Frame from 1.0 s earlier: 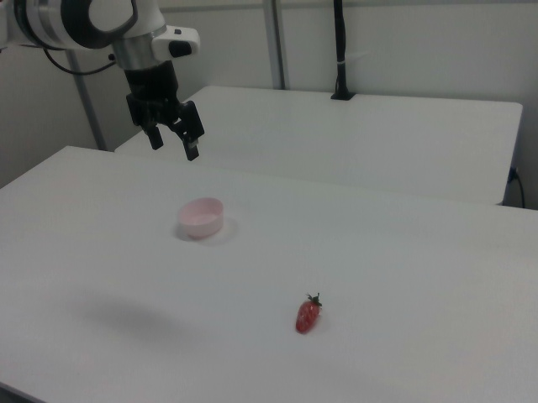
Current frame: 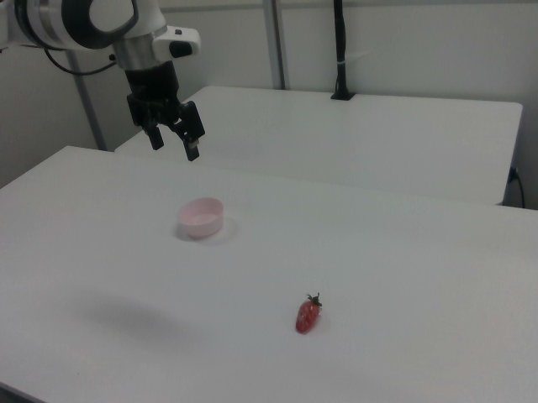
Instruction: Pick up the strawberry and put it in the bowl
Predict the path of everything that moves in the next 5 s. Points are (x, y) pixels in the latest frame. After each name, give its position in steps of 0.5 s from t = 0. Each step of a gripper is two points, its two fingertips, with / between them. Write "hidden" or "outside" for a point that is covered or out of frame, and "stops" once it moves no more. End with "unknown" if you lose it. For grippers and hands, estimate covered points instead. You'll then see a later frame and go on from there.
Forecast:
red strawberry: (308, 315) (308, 315) (308, 315) (308, 315) (308, 313) (305, 309) (303, 305) (285, 276) (242, 210) (221, 197) (209, 200)
gripper: (194, 158)/(162, 149) (200, 159)/(164, 151) (238, 187)/(199, 183) (299, 245)/(258, 238) (313, 301)/(275, 290) (330, 321)/(294, 309) (316, 323)/(296, 315) (305, 286)/(290, 280) (253, 212)/(241, 205) (215, 209)/(206, 201) (211, 204)/(202, 197)

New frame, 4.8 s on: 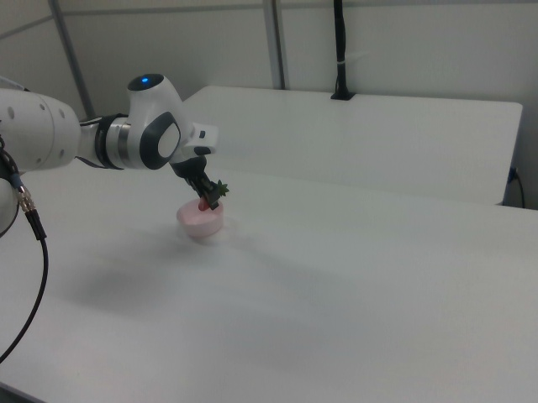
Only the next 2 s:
red strawberry: (210, 198) (207, 205) (203, 213) (201, 217) (201, 217)
gripper: (215, 208)/(206, 200) (203, 210)/(190, 199) (214, 191)/(196, 174) (193, 176)/(177, 163) (195, 164)/(167, 153)

